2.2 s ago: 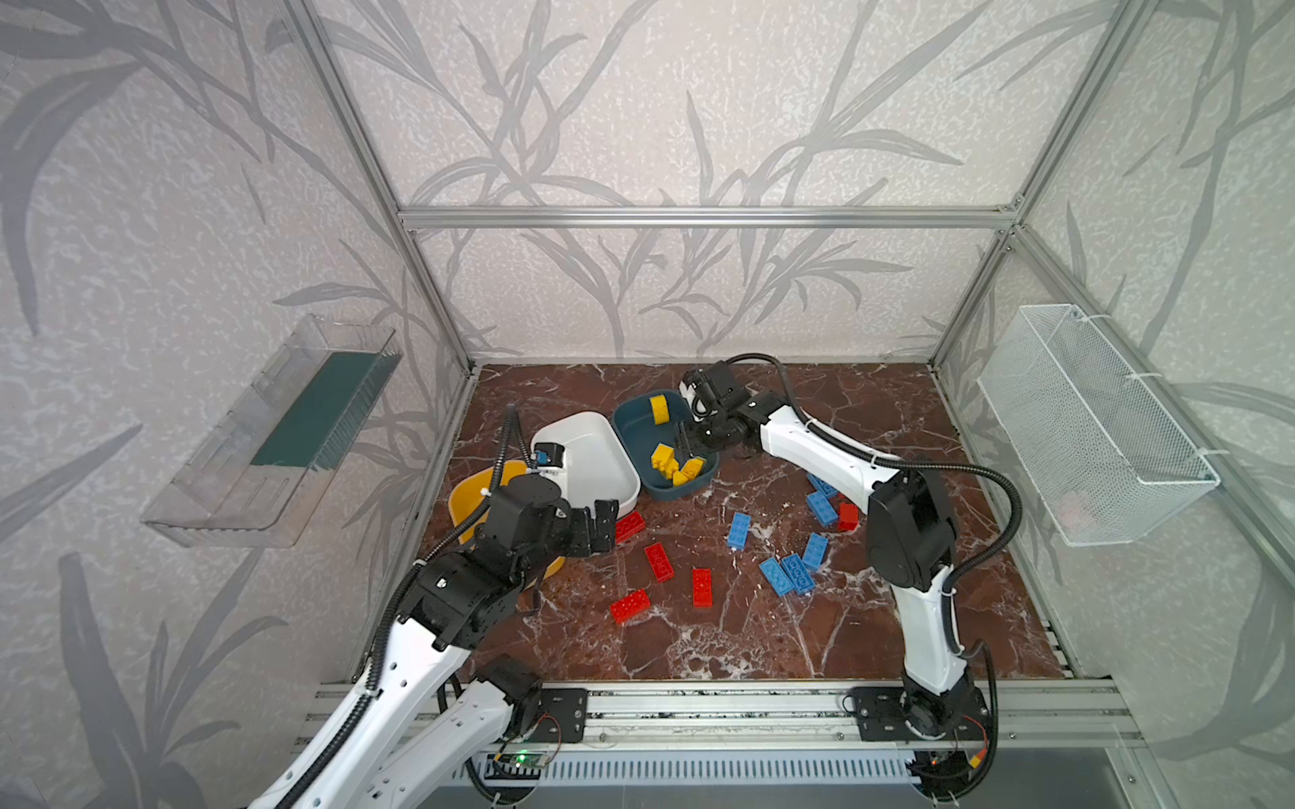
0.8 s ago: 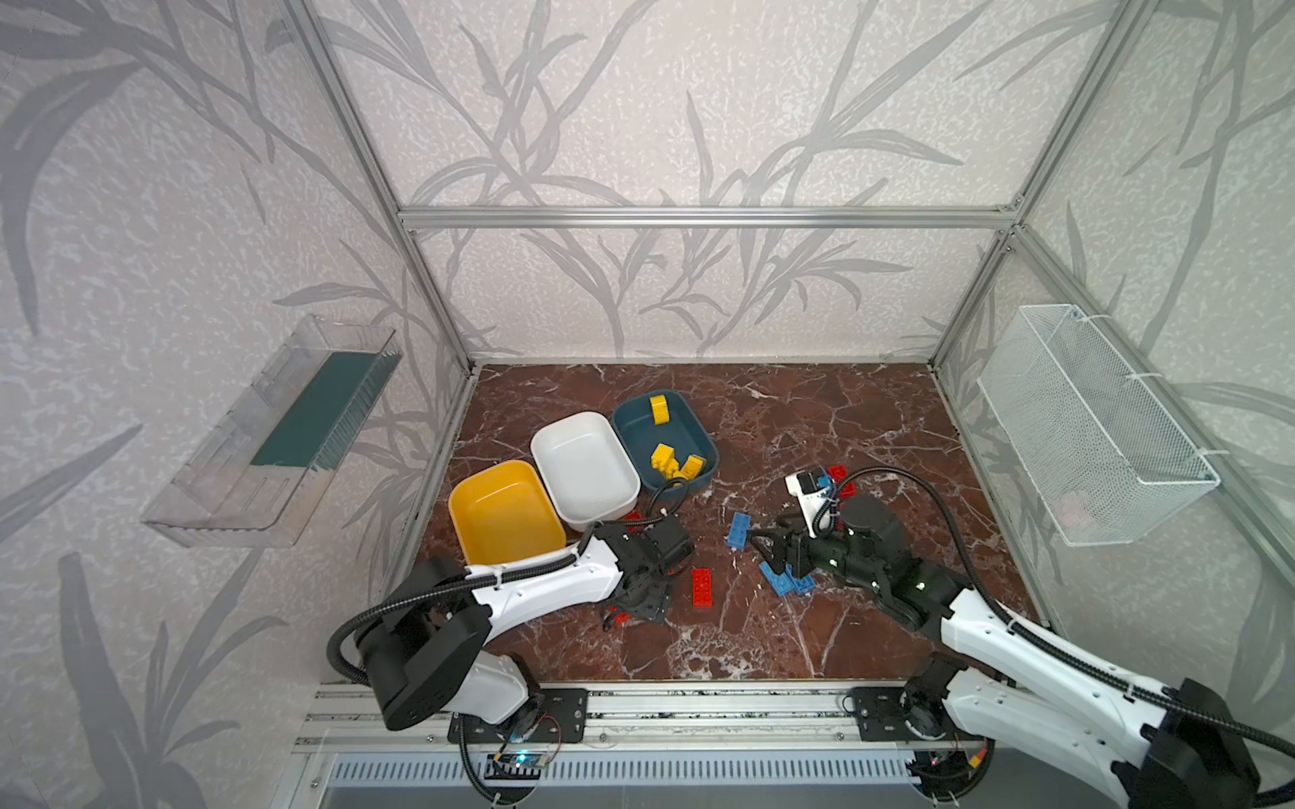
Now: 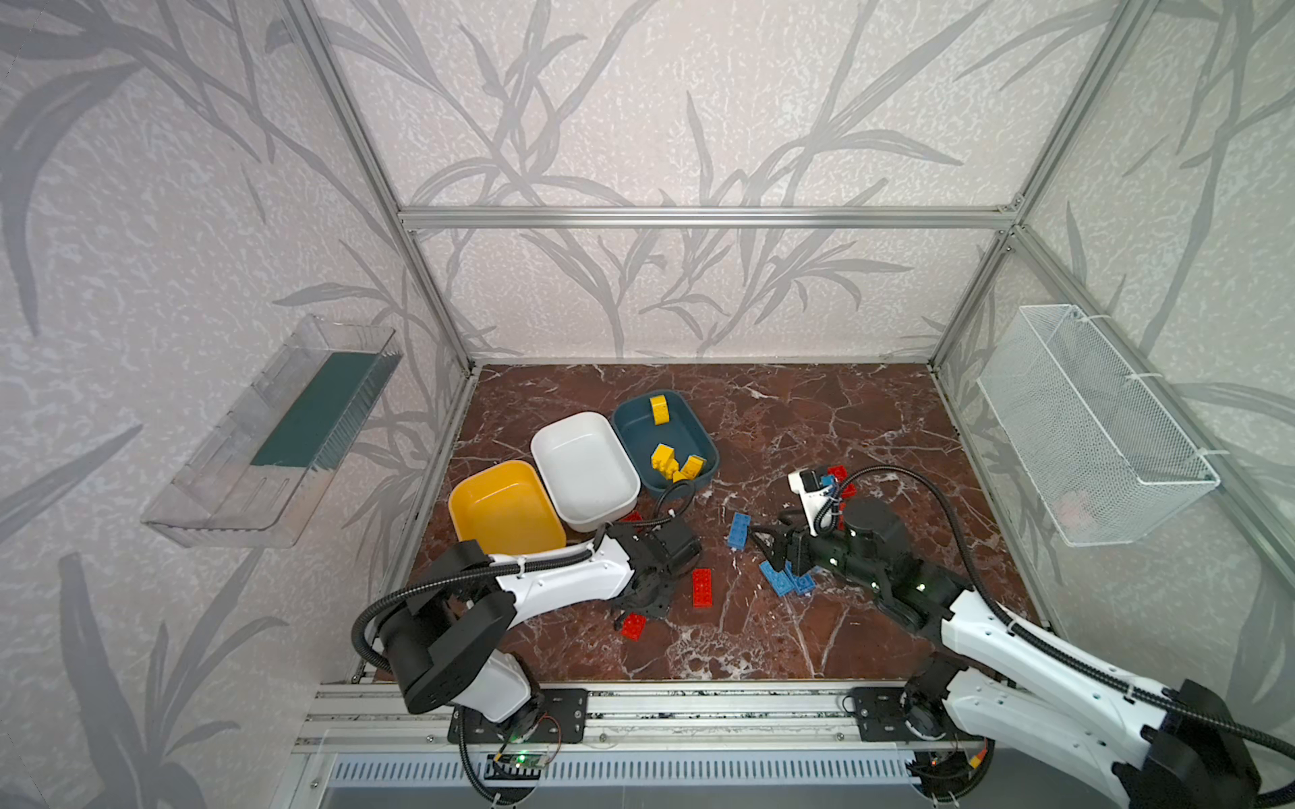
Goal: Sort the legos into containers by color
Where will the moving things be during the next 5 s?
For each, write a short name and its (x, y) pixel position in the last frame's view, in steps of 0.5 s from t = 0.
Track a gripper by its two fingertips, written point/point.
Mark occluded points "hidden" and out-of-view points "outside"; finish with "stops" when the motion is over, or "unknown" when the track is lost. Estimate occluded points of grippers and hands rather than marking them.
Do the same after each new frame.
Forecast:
red lego brick: (633, 621) (629, 596) (619, 511) (601, 477) stops
red lego brick: hidden hidden (660, 560) (660, 560) (660, 560) (660, 560) (660, 560) hidden hidden hidden (637, 540)
robot's left gripper: (635, 598)/(652, 604) (636, 575)/(653, 579) (616, 482)/(633, 481) (589, 458)/(604, 454) (582, 453)/(607, 446) (567, 427)/(606, 415) (534, 464)/(590, 452) (523, 516)/(579, 505) (521, 513)/(577, 503) (522, 513)/(578, 504) (508, 513)/(566, 502)
robot's right gripper: (748, 531)/(775, 516) (748, 531)/(775, 516) (746, 531)/(774, 518) (744, 532)/(771, 520) (746, 531)/(774, 519) (729, 536)/(762, 520) (683, 573)/(719, 547) (650, 584)/(685, 558) (650, 585)/(677, 564) (658, 579)/(671, 569) (650, 567)/(664, 556)

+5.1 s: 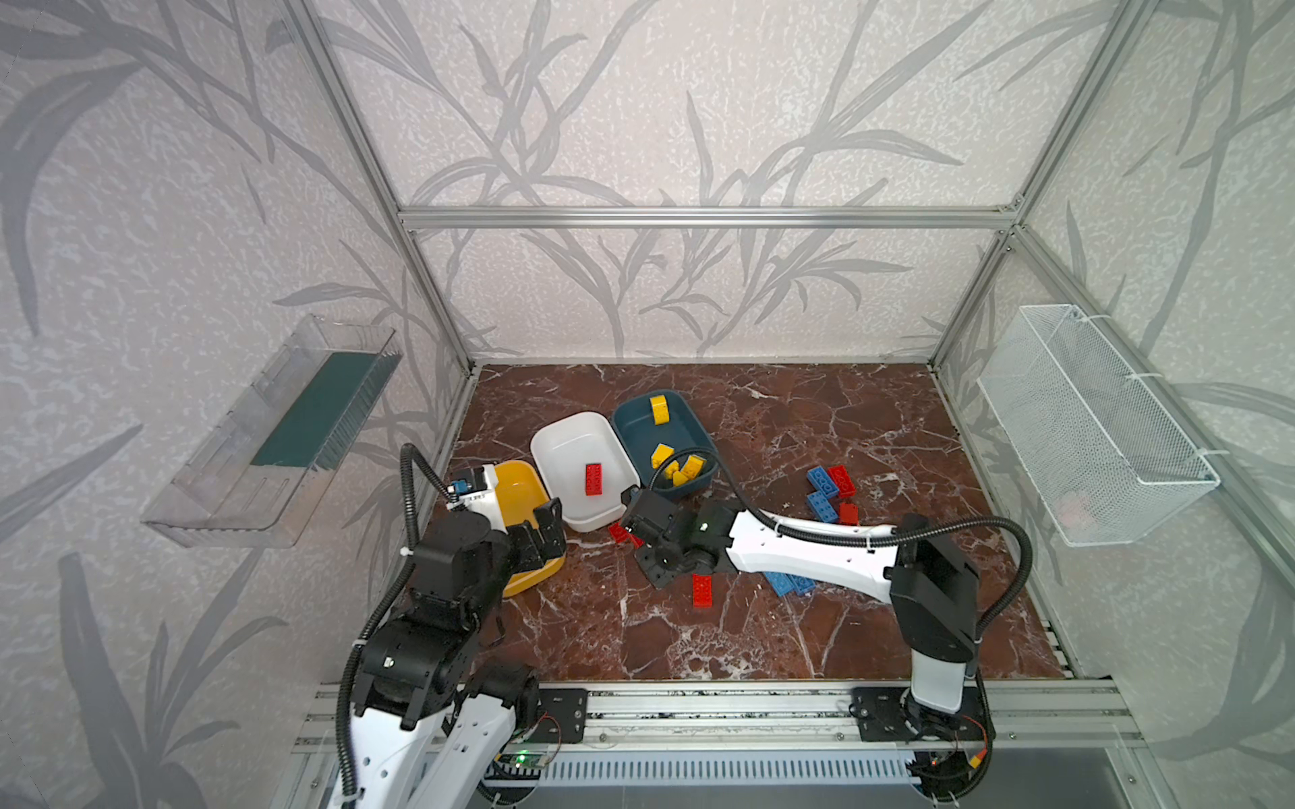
red lego brick: (637, 540) (621, 505) (605, 471) (612, 486) hidden hidden hidden hidden hidden hidden hidden
robot's left gripper: (501, 514)/(560, 502) (494, 514)/(554, 500) (501, 513)/(560, 501) (506, 514)/(564, 501) (528, 517)/(584, 499) (565, 516)/(617, 496) (587, 519)/(635, 500) (605, 521)/(650, 503) (608, 531)/(651, 513) (616, 531)/(645, 518) (623, 530)/(637, 524)
robot's right gripper: (647, 561)/(661, 550) (617, 507)/(631, 499) (601, 487)/(619, 477) (601, 487)/(629, 472) (669, 499)/(703, 479) (734, 533)/(779, 516) stops

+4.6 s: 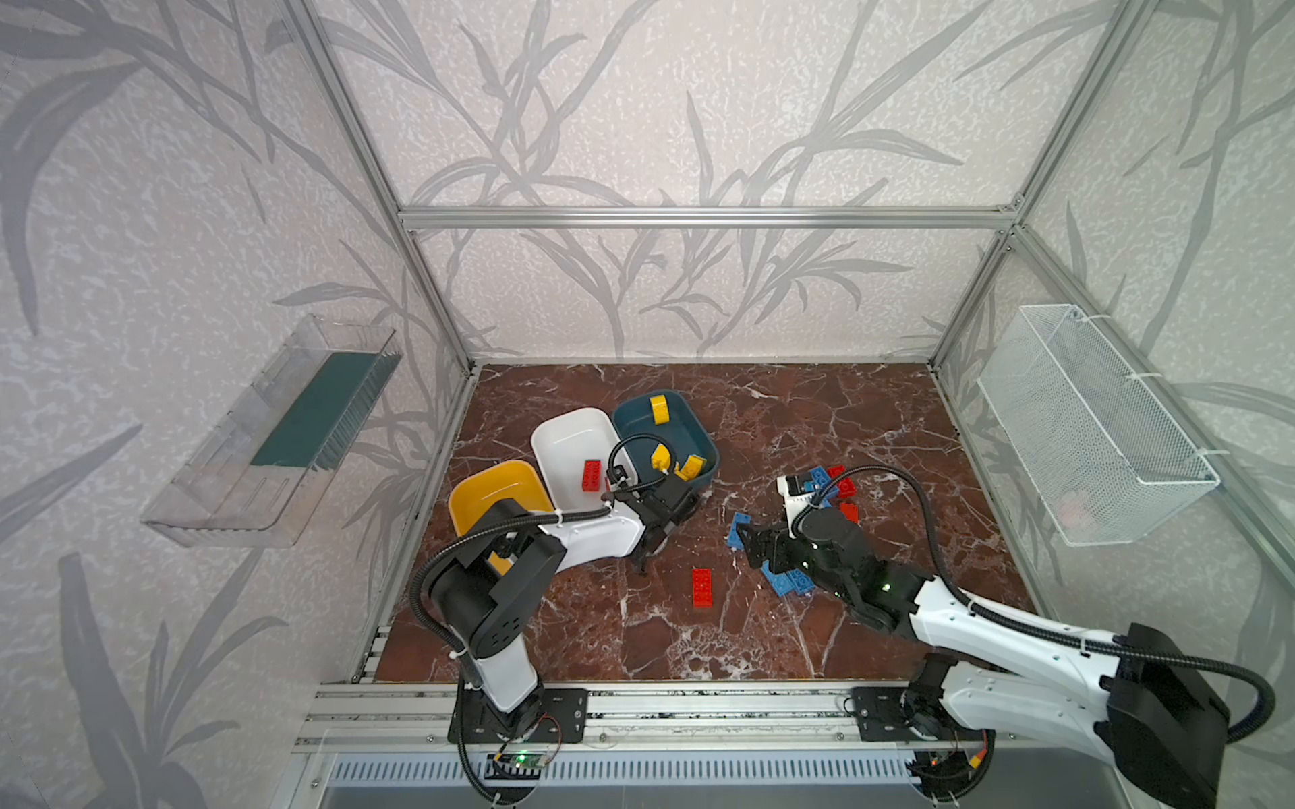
robot's left gripper: (618, 531)/(643, 519) (624, 529)/(636, 524) (628, 524)/(638, 520) (631, 499)/(643, 495) (603, 476)/(615, 469) (592, 478)/(618, 465) (554, 464)/(602, 439) (537, 516)/(592, 501) (523, 524)/(579, 512) stops
robot's right gripper: (739, 525)/(782, 515) (738, 527)/(781, 517) (738, 529)/(781, 519) (738, 528)/(780, 519) (739, 526)/(781, 516) (742, 534)/(784, 525) (708, 569)/(752, 554) (684, 590)/(733, 582) (686, 601)/(720, 597) (686, 596)/(705, 594) (672, 586)/(689, 581)

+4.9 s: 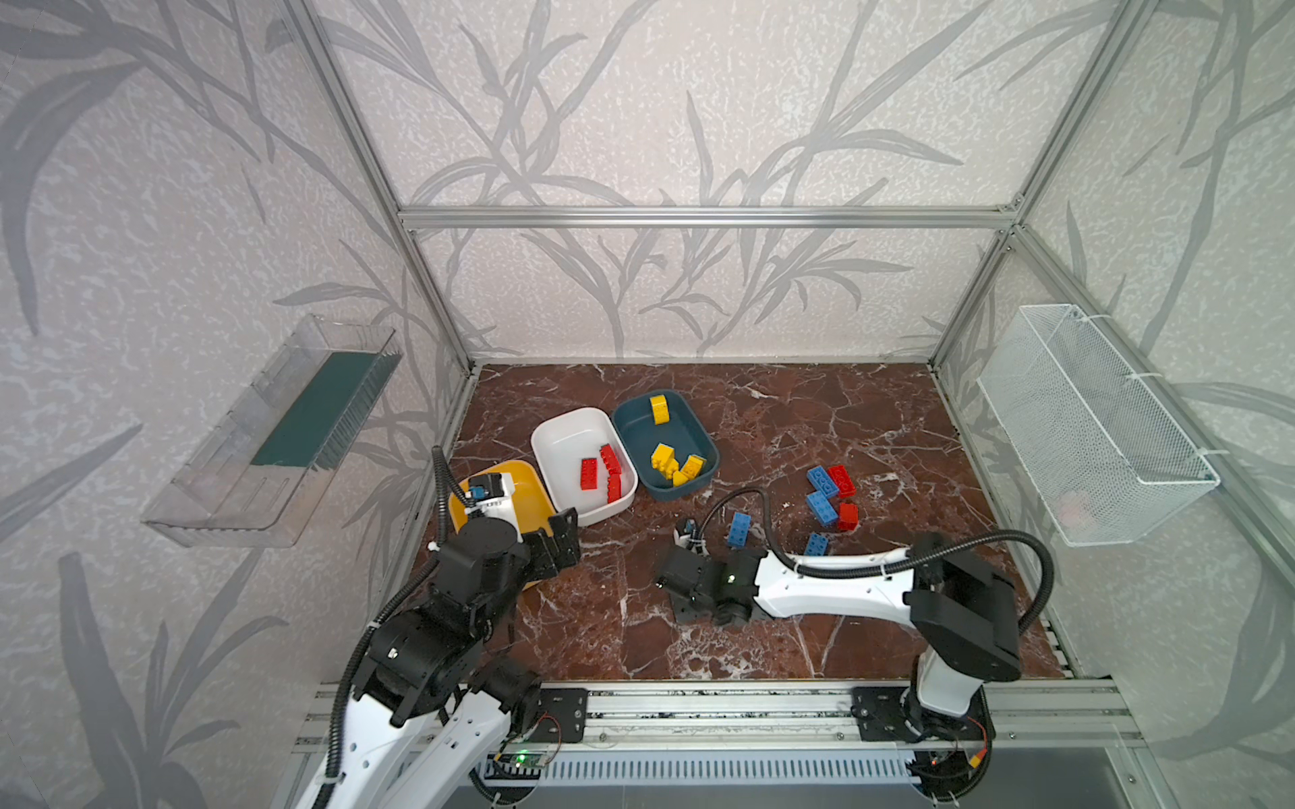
red lego brick: hidden (629, 514) (615, 503) (599, 486) (582, 488) (569, 498) stops
robot's left gripper: (519, 524)/(575, 512) (511, 524)/(569, 511) (497, 530)/(554, 509) (496, 529)/(553, 508) (502, 529)/(558, 509) (519, 526)/(575, 511) (565, 511)/(620, 504) (655, 502)/(709, 510) (693, 514)/(744, 525) (696, 517)/(747, 528) (693, 524)/(743, 536)
robot's right gripper: (678, 592)/(696, 588) (642, 557)/(657, 547) (615, 516)/(628, 508) (599, 507)/(612, 500) (590, 479)/(613, 467) (627, 484)/(653, 471) (726, 466)/(758, 459) (815, 490)/(854, 496) (837, 524)/(873, 537) (839, 512)/(869, 525) (841, 508)/(859, 517)

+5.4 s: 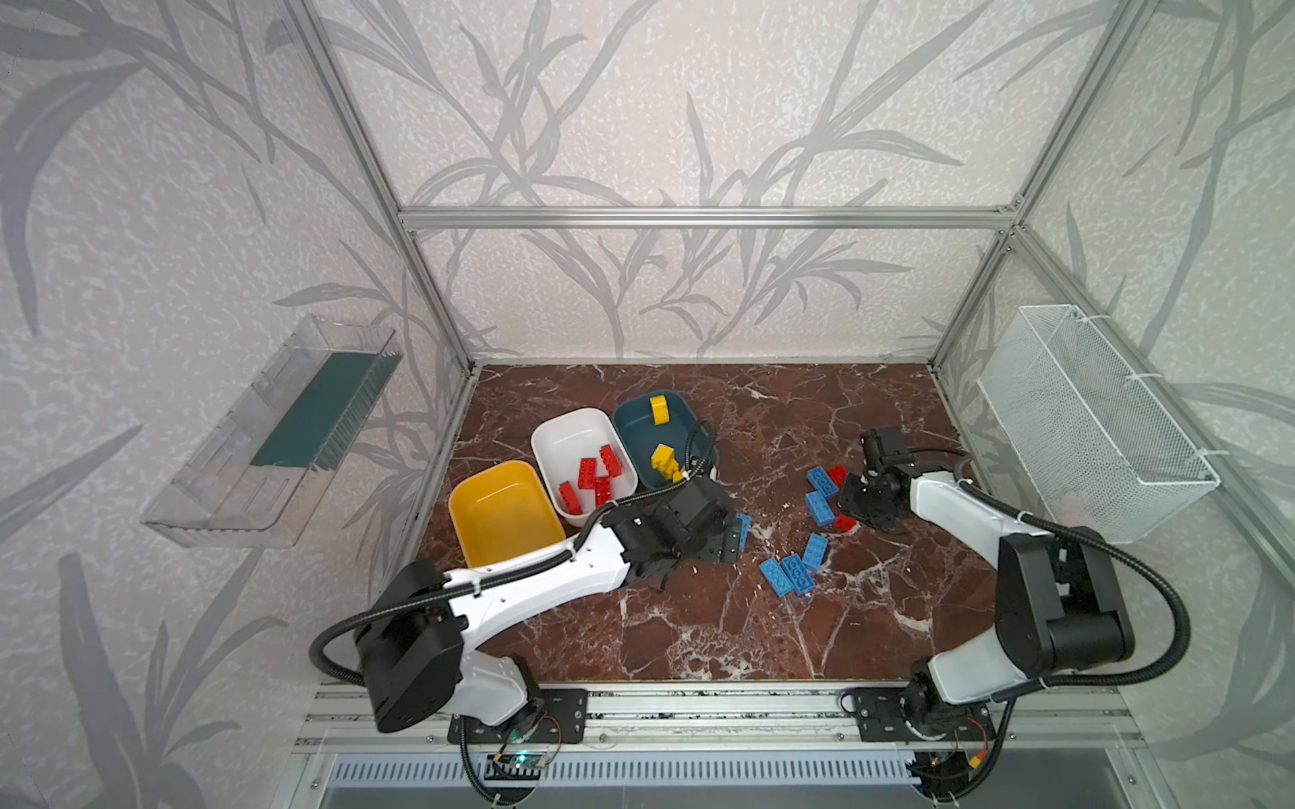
red curved lego piece: (846, 518) (712, 471) hidden hidden hidden hidden hidden hidden hidden hidden hidden
red lego brick: (842, 481) hidden hidden hidden (842, 481) (842, 481) (842, 481) (842, 481) (837, 488) (803, 475) (744, 474)
robot's left gripper: (684, 521)/(736, 531) (577, 517)/(634, 511) (516, 550)/(573, 535) (556, 526)/(614, 519) (659, 497)/(711, 499) (676, 508)/(726, 510) (671, 515)/(721, 518) (672, 516)/(721, 519) (668, 523)/(717, 526) (650, 518)/(701, 519) (567, 522)/(621, 514)
robot's right gripper: (838, 506)/(852, 513) (708, 461)/(723, 459) (594, 461)/(609, 459) (617, 456)/(650, 451) (808, 422)/(840, 434) (826, 466)/(856, 478) (832, 459)/(862, 472) (823, 465)/(855, 477) (827, 476)/(842, 480) (802, 466)/(817, 468) (655, 433)/(670, 430)

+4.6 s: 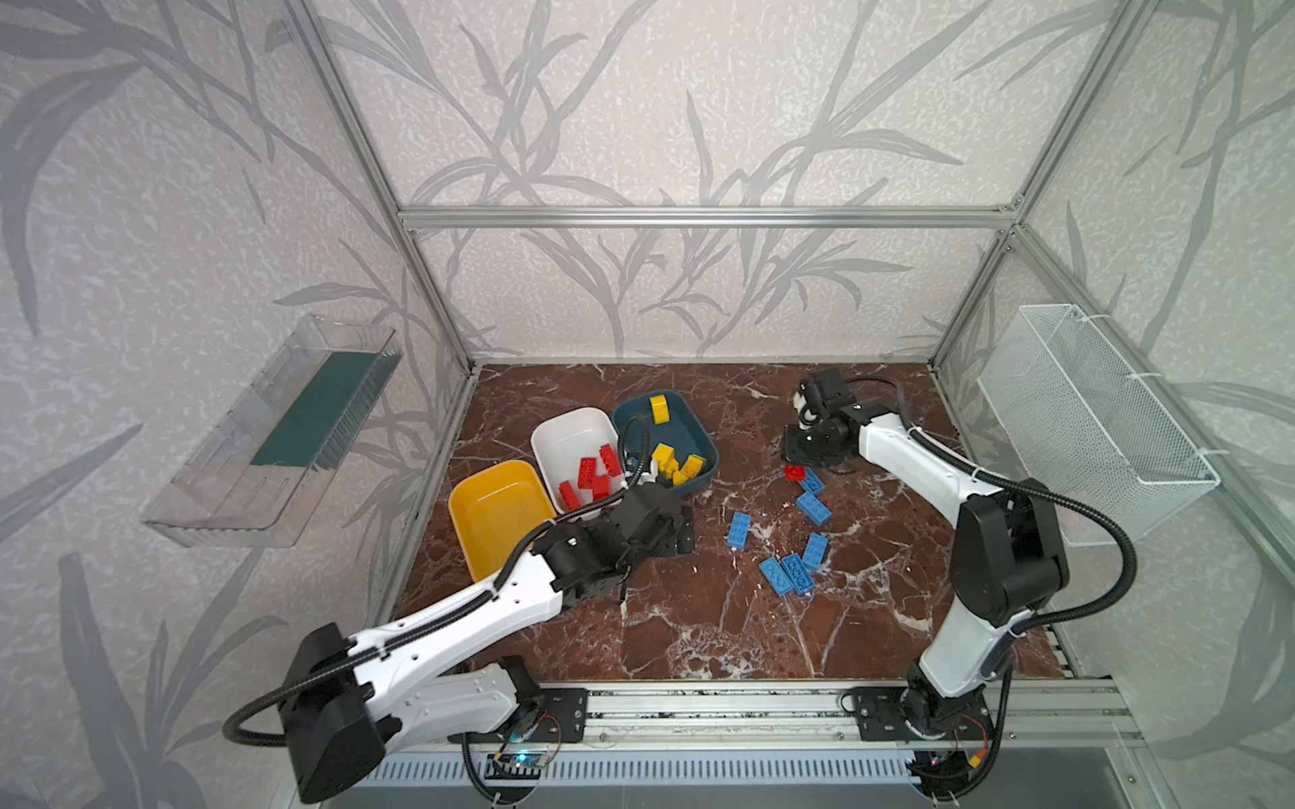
red lego brick: (795, 471) (731, 475) (667, 478) (614, 483) stops
robot's left gripper: (638, 515)/(690, 514) (554, 529)/(610, 519) (544, 546)/(599, 535) (569, 544)/(625, 539) (649, 525)/(700, 531) (707, 525)/(746, 534) (722, 525)/(751, 534) (728, 530)/(742, 535) (712, 516)/(727, 520) (596, 504)/(613, 501) (513, 554)/(526, 543)
robot's right gripper: (781, 456)/(796, 457) (630, 439)/(644, 436) (591, 457)/(606, 454) (604, 452)/(630, 447) (728, 439)/(755, 441) (804, 504)/(832, 514) (812, 512)/(839, 521) (815, 508)/(843, 517) (791, 514)/(820, 518) (726, 518)/(755, 512) (710, 530)/(739, 522)

